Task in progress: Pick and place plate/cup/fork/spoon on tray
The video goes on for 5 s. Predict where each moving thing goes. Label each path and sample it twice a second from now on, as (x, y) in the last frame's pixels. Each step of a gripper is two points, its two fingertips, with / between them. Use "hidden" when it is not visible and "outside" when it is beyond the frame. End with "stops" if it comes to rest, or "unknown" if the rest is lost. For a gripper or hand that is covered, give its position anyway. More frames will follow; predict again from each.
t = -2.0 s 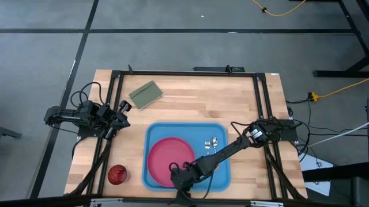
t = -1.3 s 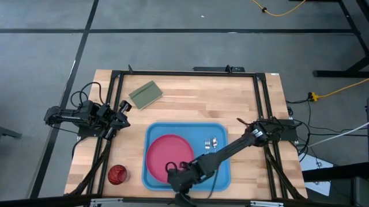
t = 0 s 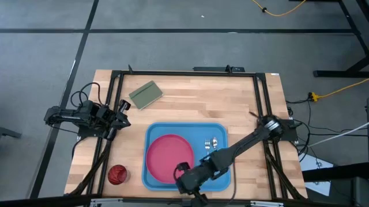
robot's left gripper: (129, 124)/(129, 124) (130, 124)/(130, 124) (134, 114)/(134, 114) (135, 115)/(135, 115) (134, 114)/(134, 114) (134, 114)/(134, 114) (135, 115)/(135, 115) (136, 116)/(136, 116) (135, 114)/(135, 114) (129, 124)/(129, 124) (136, 138)/(136, 138)
robot's right gripper: (182, 194)/(182, 193) (201, 174)/(201, 173) (224, 160)/(224, 159) (232, 151)/(232, 151) (231, 139)/(231, 138) (237, 133)/(237, 133) (234, 131)/(234, 131) stops

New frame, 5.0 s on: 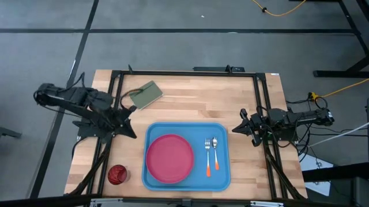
robot's left gripper: (136, 138)/(136, 138) (119, 159)/(119, 159) (120, 164)/(120, 164) (122, 162)/(122, 162) (124, 161)/(124, 161) (123, 166)/(120, 169) (126, 162)/(121, 166) (126, 162)/(122, 167) (126, 161)/(122, 166) (123, 159)/(120, 164) (123, 161)/(120, 166)

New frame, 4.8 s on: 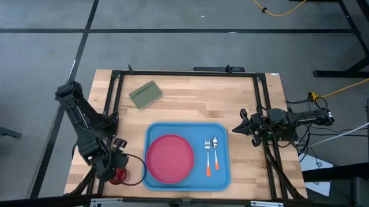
red translucent cup: (118, 175) (118, 175) (119, 173) (130, 165) (152, 149) (179, 135) (197, 128) (195, 131) (194, 134) stops
robot's left gripper: (122, 161)/(119, 166) (124, 163)/(122, 168) (127, 165)/(126, 167) (122, 160)/(122, 160) (160, 132)/(160, 132) (192, 117)/(192, 117) (197, 120)/(197, 121) (195, 123)/(195, 124) (195, 127)/(195, 127) stops

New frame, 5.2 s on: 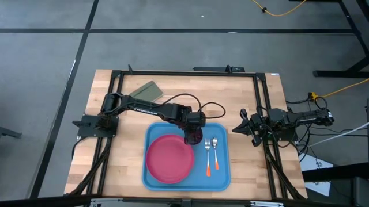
robot's left gripper: (194, 128)/(194, 129) (195, 128)/(195, 129) (195, 128)/(195, 129) (195, 128)/(196, 129) (197, 127)/(197, 129) (197, 126)/(197, 129) (200, 123)/(201, 127) (200, 122)/(200, 126) (202, 119)/(202, 123) (195, 107)/(196, 112) (177, 105)/(177, 110)

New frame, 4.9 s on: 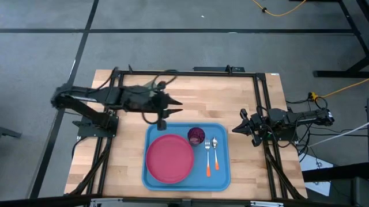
robot's left gripper: (182, 104)/(182, 108) (163, 113)/(163, 118) (149, 115)/(148, 119) (142, 114)/(142, 118) (146, 119)/(146, 123) (147, 116)/(146, 120) stops

